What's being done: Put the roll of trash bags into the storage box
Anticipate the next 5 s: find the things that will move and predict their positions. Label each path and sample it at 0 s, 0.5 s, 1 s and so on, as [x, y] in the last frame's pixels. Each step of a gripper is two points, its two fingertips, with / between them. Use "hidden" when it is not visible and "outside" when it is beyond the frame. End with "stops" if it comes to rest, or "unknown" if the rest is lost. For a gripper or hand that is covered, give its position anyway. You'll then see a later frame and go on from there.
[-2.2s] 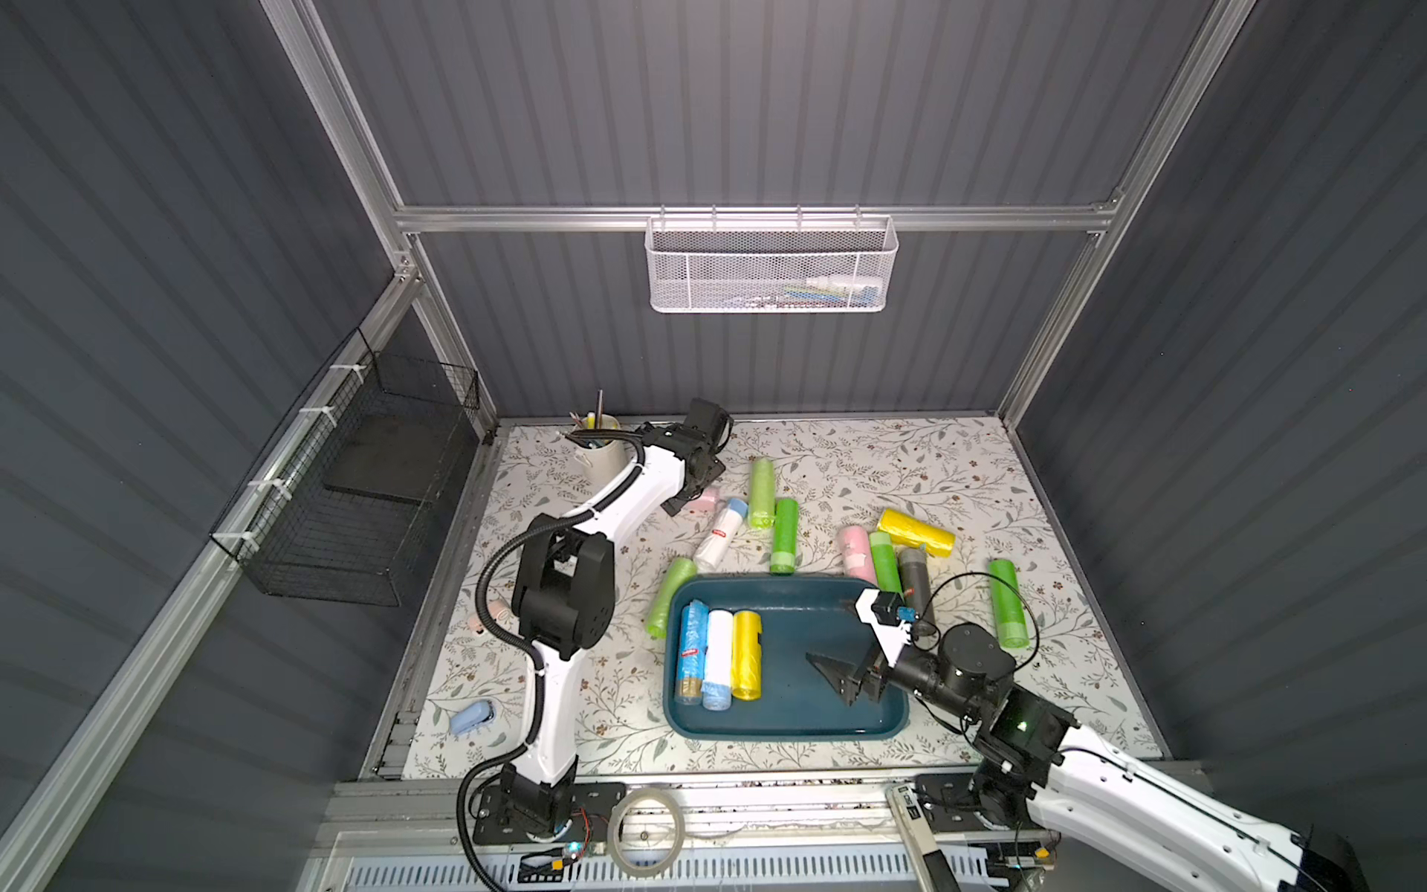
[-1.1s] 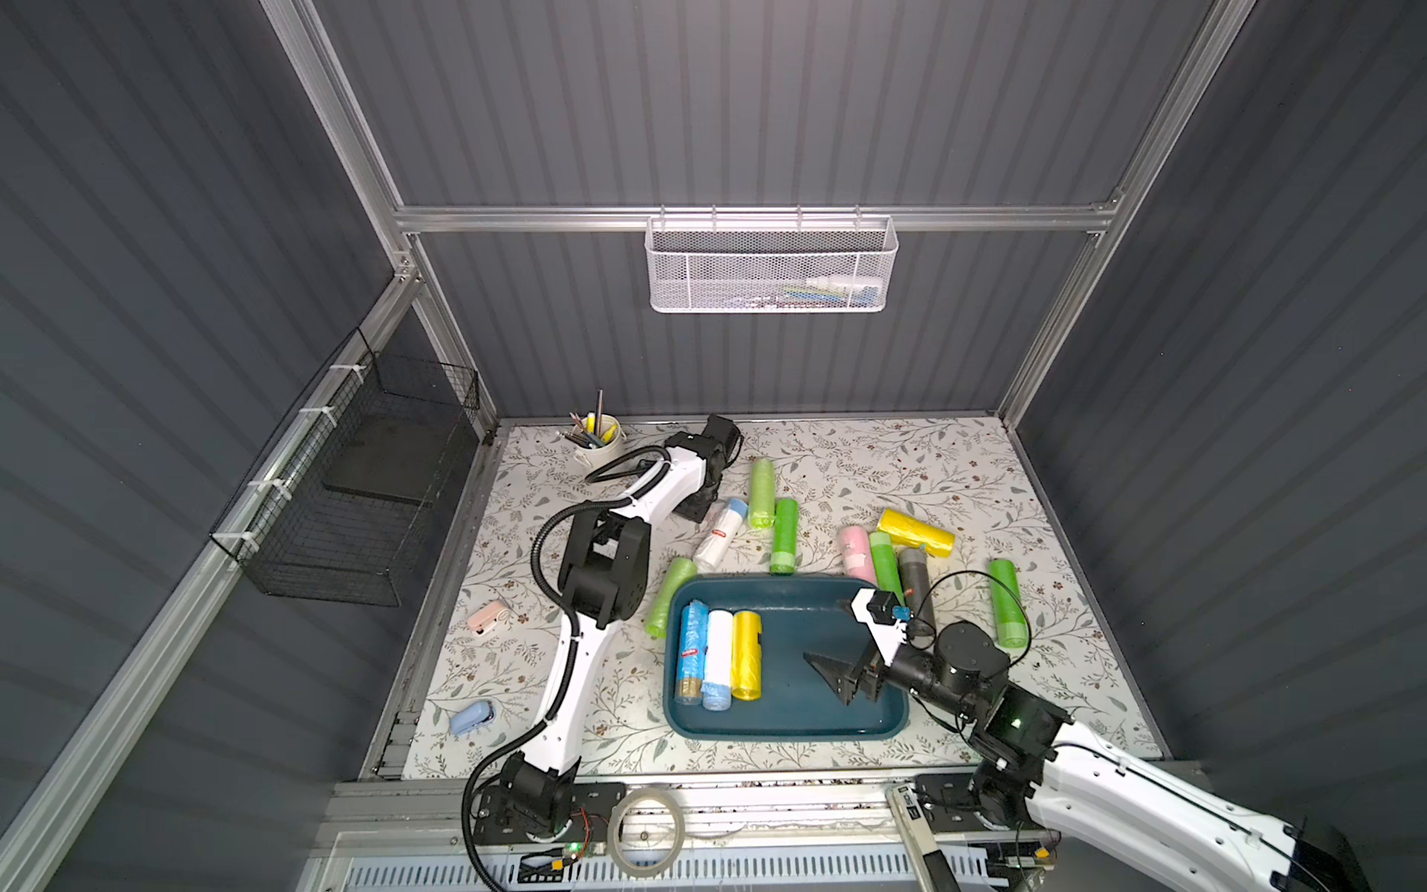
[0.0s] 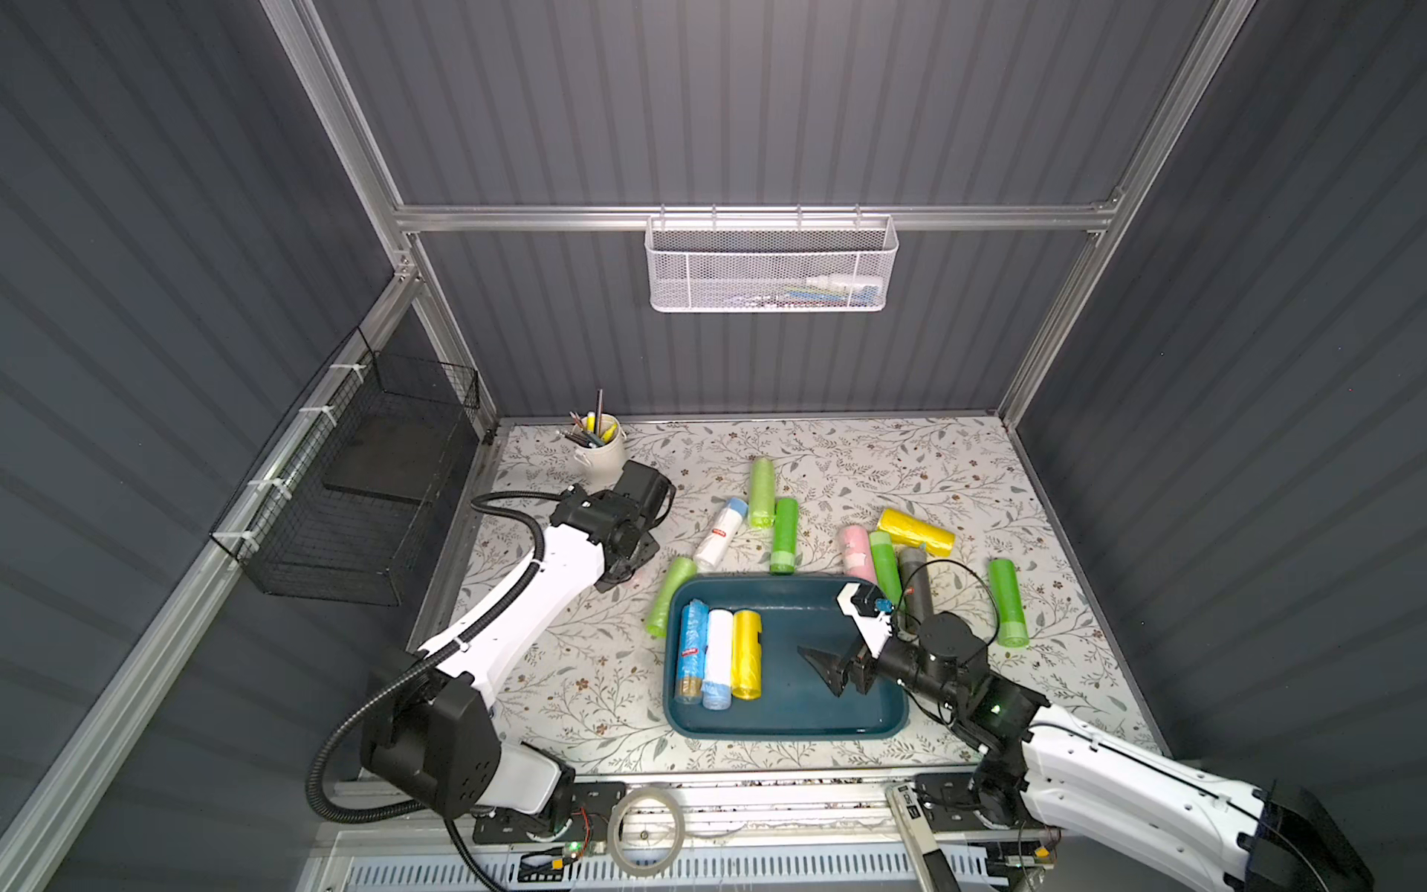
pink trash bag roll: hidden [716, 586] [778, 622] [780, 638] [779, 639] stops
robot's left gripper: [610, 568]/[630, 554] [698, 592]/[722, 585] [769, 629]/[793, 627] [772, 646]/[796, 647] [771, 650]/[794, 651] [765, 656]/[789, 658] stops
robot's right gripper: [800, 647]/[831, 601] [805, 639]/[836, 594] [828, 643]/[861, 598] [824, 673]/[848, 626] [835, 688]/[854, 639] [823, 694]/[842, 651] stops

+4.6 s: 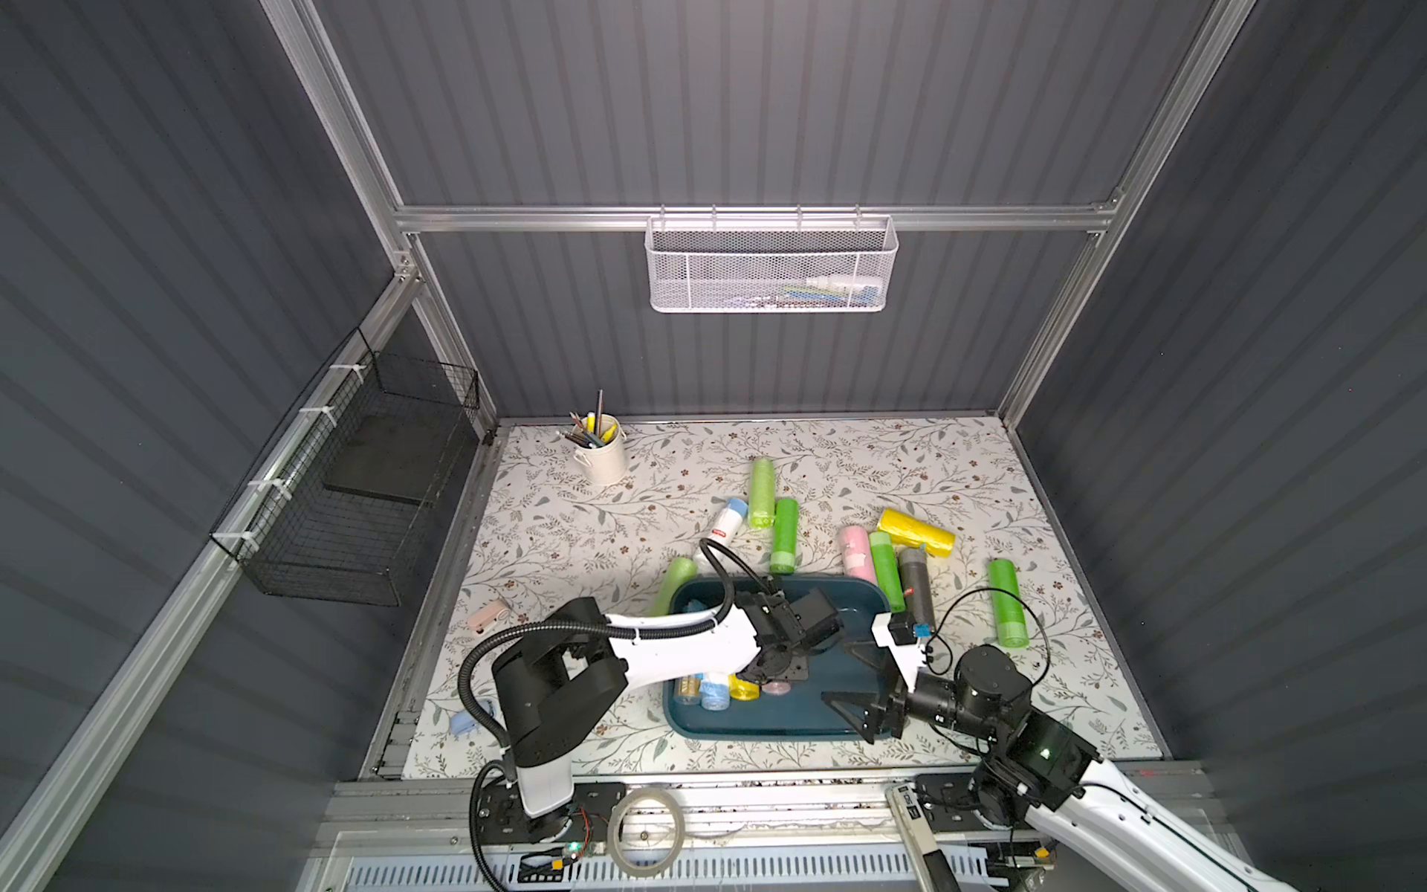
robot's left gripper: [762, 661]/[790, 661] [761, 661]/[791, 661] [761, 660]/[792, 661] [760, 660]/[791, 660] [758, 656]/[790, 657] [737, 623]/[779, 628] [710, 535]/[773, 558] [792, 557]/[834, 604] [772, 545]/[817, 586] [764, 532]/[812, 570] [758, 527]/[807, 565]
robot's right gripper: [824, 694]/[842, 649] [823, 694]/[841, 649] [823, 694]/[841, 648] [823, 694]/[841, 648] [823, 694]/[841, 648] [827, 680]/[850, 640] [897, 563]/[950, 574] [986, 568]/[1042, 595] [984, 591]/[1034, 602] [991, 597]/[1018, 602] [987, 600]/[1010, 604]

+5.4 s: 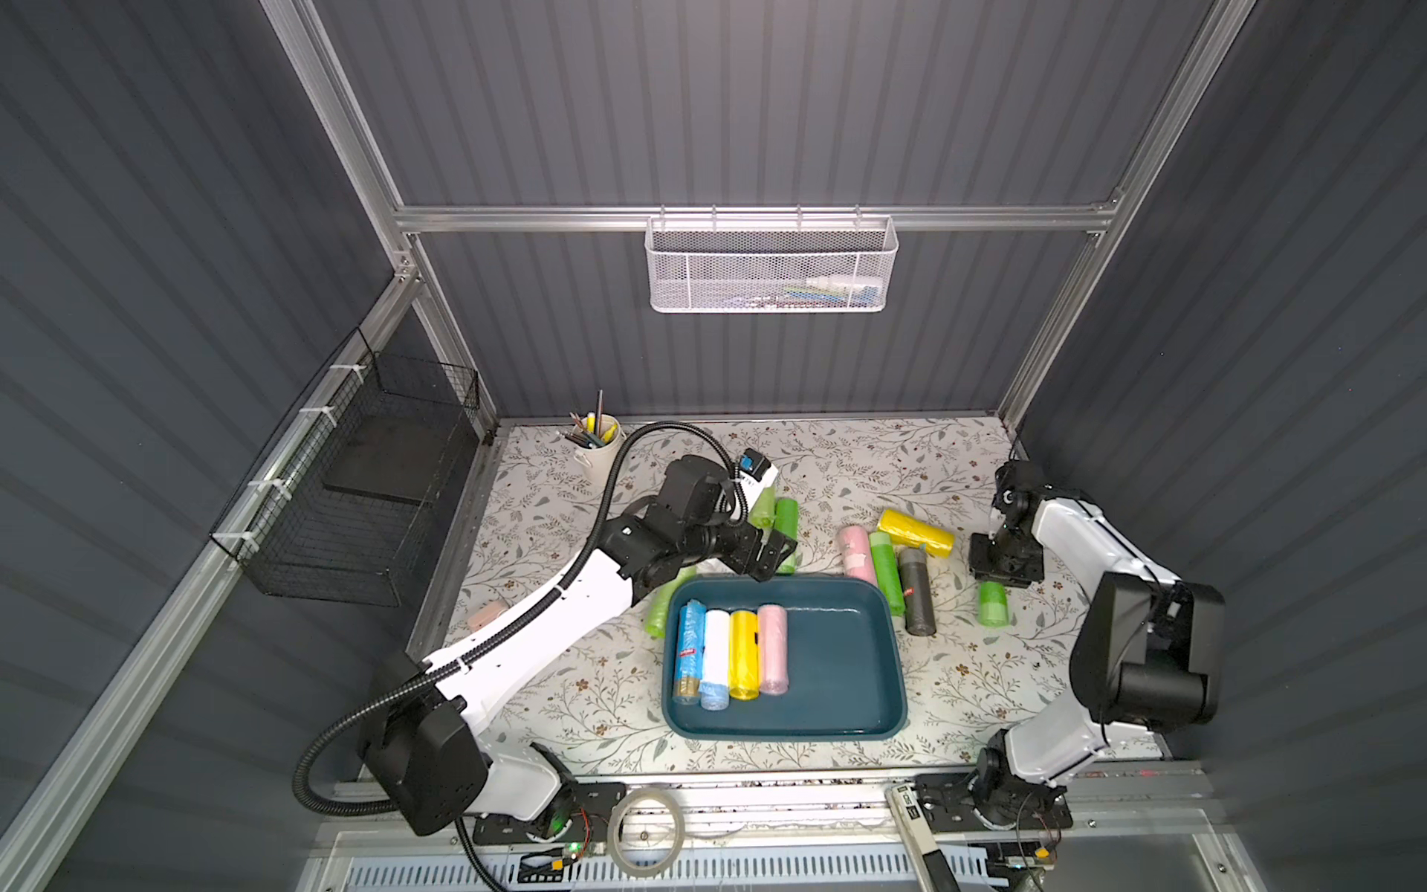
green trash bag roll: [990, 580] [941, 551] [887, 581] [859, 601] [837, 619] [816, 636] [806, 642] stops
robot's left gripper: [749, 515]/[795, 547] [751, 560]/[776, 618] [746, 561]/[758, 630] [747, 583]/[746, 652] [748, 586]/[746, 656] [750, 593]/[747, 661] stops
robot's right gripper: [980, 579]/[998, 582] [930, 546]/[947, 551] [873, 584]/[887, 588] [832, 621]/[846, 624] [806, 626]/[821, 628] [803, 635]/[818, 638] [796, 638]/[812, 641] stops

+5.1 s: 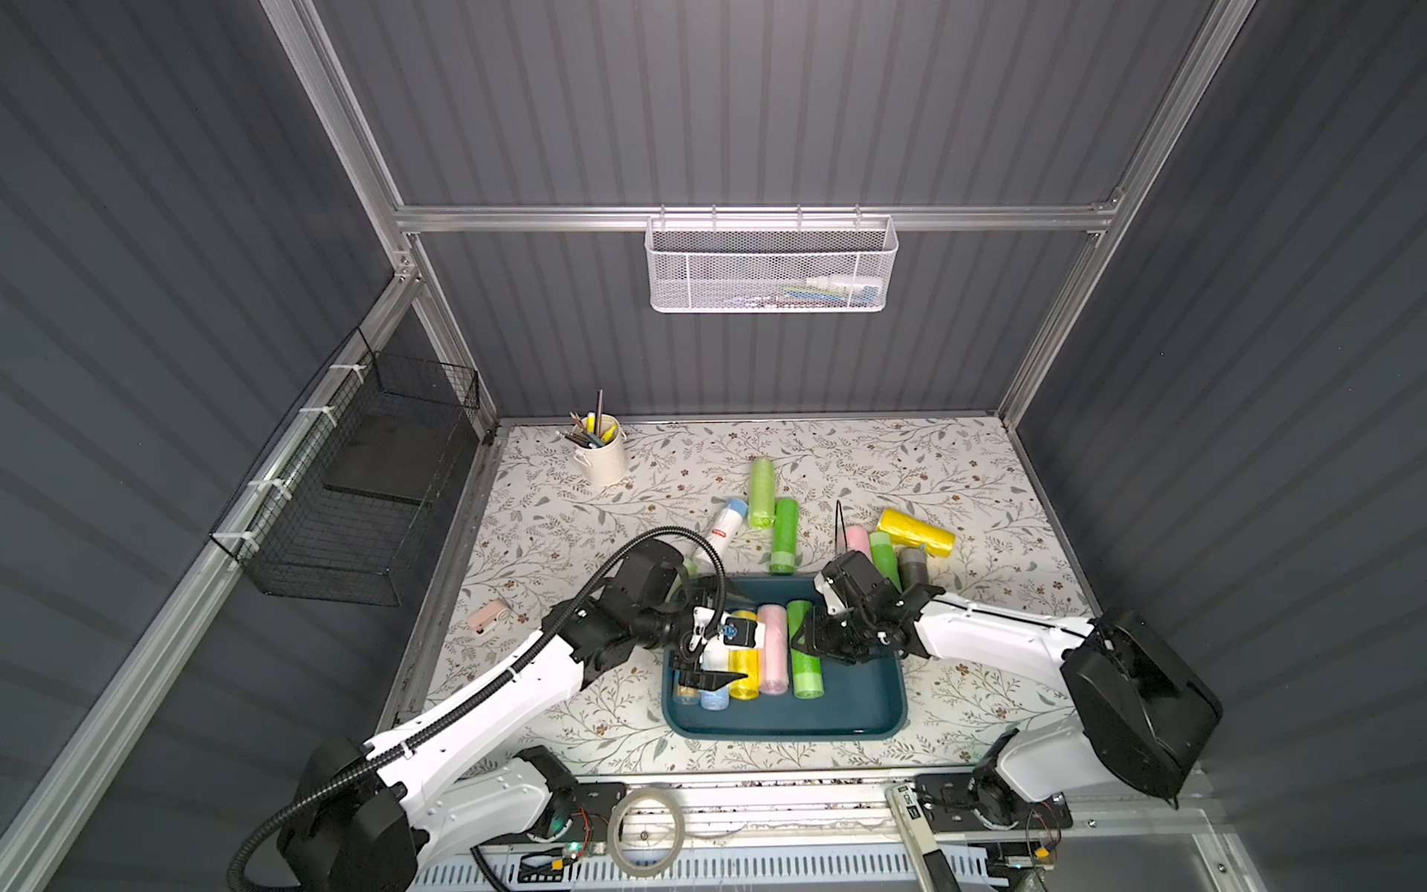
robot's right gripper: [793, 644]/[811, 649] [792, 643]/[812, 648] [792, 643]/[813, 648] [788, 637]/[817, 644] [844, 579]/[877, 586] [920, 583]/[953, 596] [905, 589]/[936, 600] [903, 588]/[930, 597] [912, 591]/[934, 599] [923, 588]/[944, 596] [909, 579]/[927, 587]

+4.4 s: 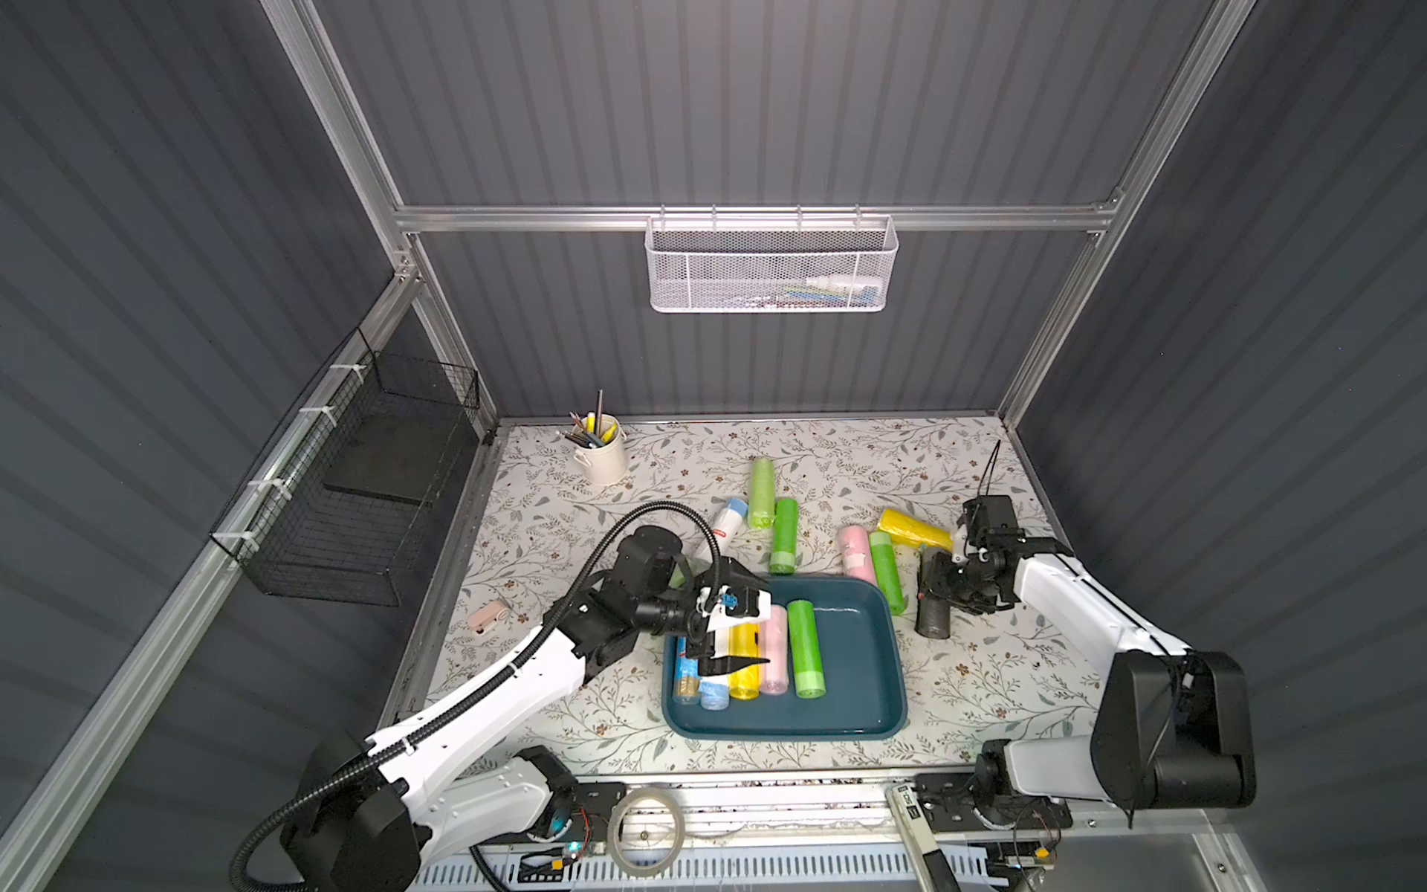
dark gray trash bag roll: [934, 593] [913, 597] [892, 600] [874, 612] [857, 624] [843, 634] [842, 638] [841, 642] [836, 647] stops
robot's right gripper: [922, 588]/[944, 596] [911, 578]/[930, 586] [881, 596]/[899, 601] [853, 608]/[871, 613] [836, 626]/[854, 631] [831, 631]/[850, 636] [829, 635]/[847, 641] [828, 639]/[847, 645] [824, 644]/[844, 649] stops

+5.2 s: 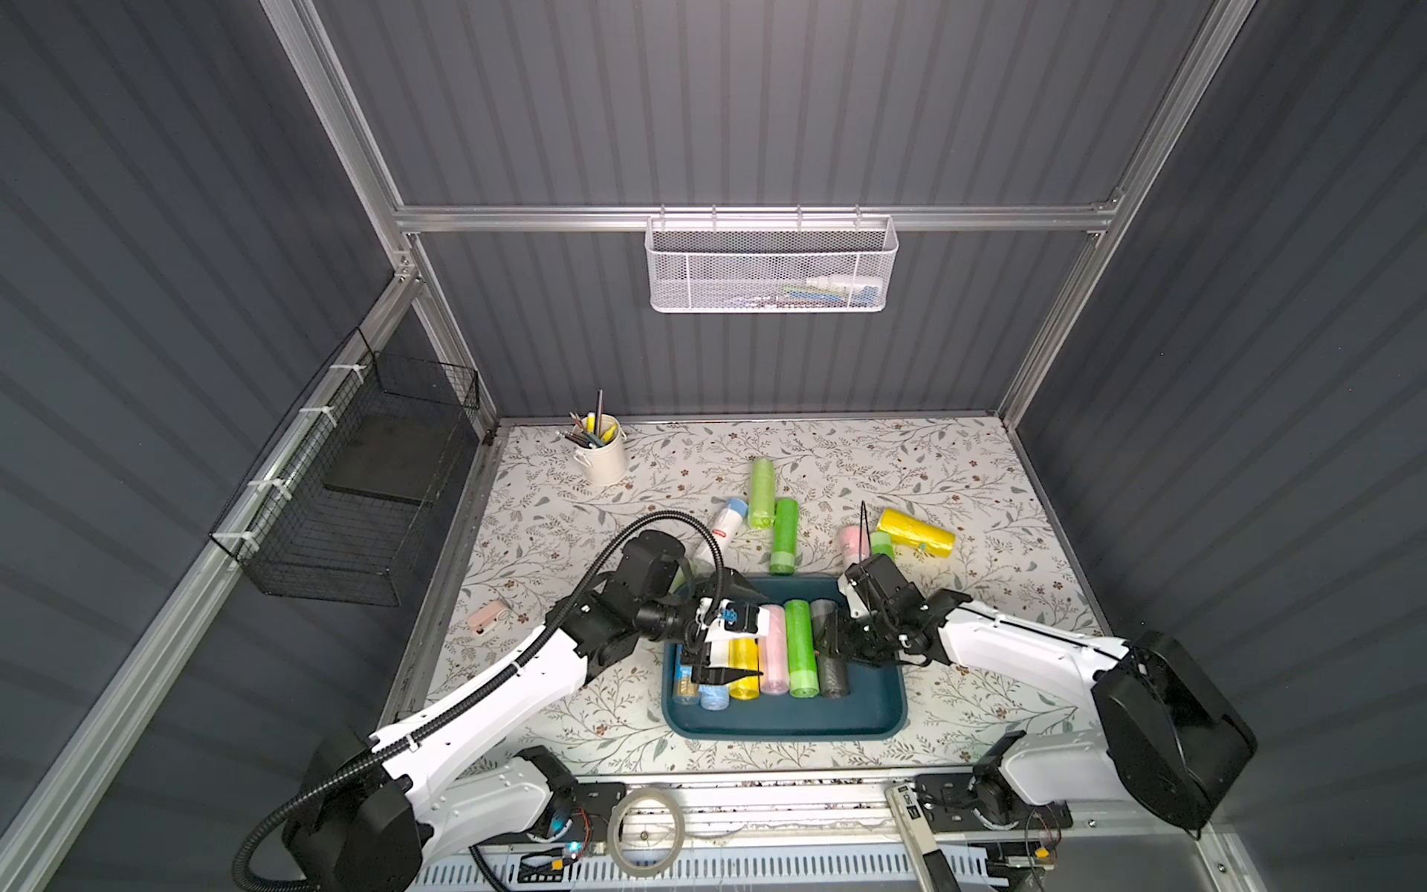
robot's right gripper: [816, 645]/[837, 650] [813, 642]/[839, 647] [811, 632]/[844, 639] [852, 553]/[897, 558] [917, 522]/[969, 524] [901, 530]/[947, 534] [898, 521]/[944, 526] [893, 532]/[936, 540] [901, 549]/[938, 557] [903, 545]/[933, 551] [905, 547]/[926, 551]

